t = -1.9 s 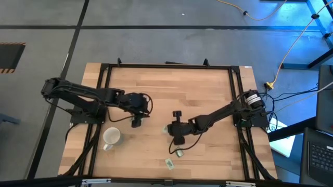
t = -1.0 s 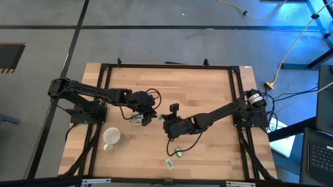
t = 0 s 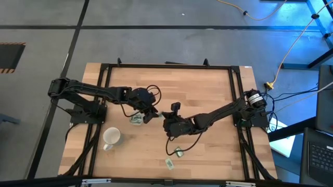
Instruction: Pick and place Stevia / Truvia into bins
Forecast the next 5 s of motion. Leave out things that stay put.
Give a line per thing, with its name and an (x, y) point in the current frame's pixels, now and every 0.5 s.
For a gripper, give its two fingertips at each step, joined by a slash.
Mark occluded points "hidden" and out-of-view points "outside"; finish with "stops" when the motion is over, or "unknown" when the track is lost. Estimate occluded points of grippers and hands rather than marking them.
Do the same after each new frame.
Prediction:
green sweetener packet: (160, 116) hidden hidden hidden hidden (136, 118) hidden hidden hidden hidden hidden
robot's left gripper: (158, 112)/(159, 116) (158, 114)/(159, 116) (155, 115)/(155, 115) (139, 120)/(139, 120) (136, 119)/(136, 120) (135, 120)/(135, 121) (135, 118)/(135, 120) (149, 116)/(148, 119) stops
robot's right gripper: (163, 114)/(163, 114) (161, 115)/(161, 115) (161, 116)/(161, 113) (170, 112)/(172, 107) (171, 112)/(173, 107) (171, 112)/(173, 107) (171, 120)/(171, 114) (176, 148)/(175, 142) (177, 150)/(177, 147) (179, 152)/(178, 149) (178, 150)/(178, 150)

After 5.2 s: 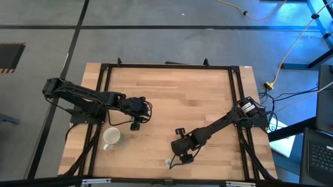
green sweetener packet: hidden (170, 118) (164, 114) (162, 114) (161, 113) hidden hidden (137, 118) (137, 118) hidden hidden
robot's left gripper: (150, 117)/(149, 120) (156, 115)/(156, 118) (160, 110)/(161, 114) (161, 110)/(161, 114) (161, 112)/(161, 112) (145, 117)/(145, 117) (137, 118)/(137, 119) (136, 120)/(136, 121) (138, 117)/(138, 120) (142, 117)/(142, 120) (143, 117)/(142, 120)
robot's right gripper: (177, 148)/(177, 148) (172, 116)/(172, 116) (166, 111)/(166, 111) (164, 111)/(164, 111) (162, 113)/(162, 113) (170, 113)/(171, 109) (172, 110)/(174, 106) (172, 110)/(174, 106) (169, 129)/(169, 124) (169, 159)/(167, 154) (170, 160)/(168, 156)

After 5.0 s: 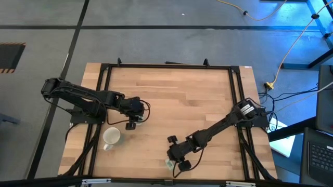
green sweetener packet: (170, 164) (170, 164) (172, 159) (169, 124) (165, 113) (161, 111) (158, 111) hidden hidden (137, 118) (136, 119)
robot's left gripper: (143, 117)/(142, 120) (143, 117)/(143, 120) (144, 117)/(144, 119) (155, 115)/(155, 118) (158, 111)/(159, 115) (159, 108)/(159, 113) (159, 110)/(159, 110) (147, 117)/(147, 117) (137, 119)/(137, 119) (135, 121)/(135, 121) (135, 119)/(135, 121)
robot's right gripper: (170, 160)/(168, 156) (170, 161)/(168, 158) (170, 155)/(170, 155) (168, 122)/(168, 122) (165, 111)/(165, 111) (162, 110)/(162, 110) (159, 112)/(160, 112) (167, 109)/(169, 104) (172, 108)/(174, 103) stops

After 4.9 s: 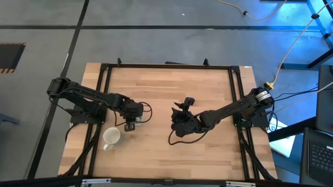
robot's left gripper: (135, 120)/(135, 120) (137, 115)/(137, 118) (140, 101)/(140, 103) (132, 93)/(132, 96) (129, 92)/(129, 94) (131, 92)/(132, 95) (130, 89)/(131, 92) stops
robot's right gripper: (172, 108)/(175, 103) (176, 108)/(178, 103) (186, 112)/(187, 107) (195, 107)/(195, 102) (203, 107)/(203, 103) (206, 107)/(206, 102) (206, 103)/(206, 98) (206, 100)/(207, 95) stops

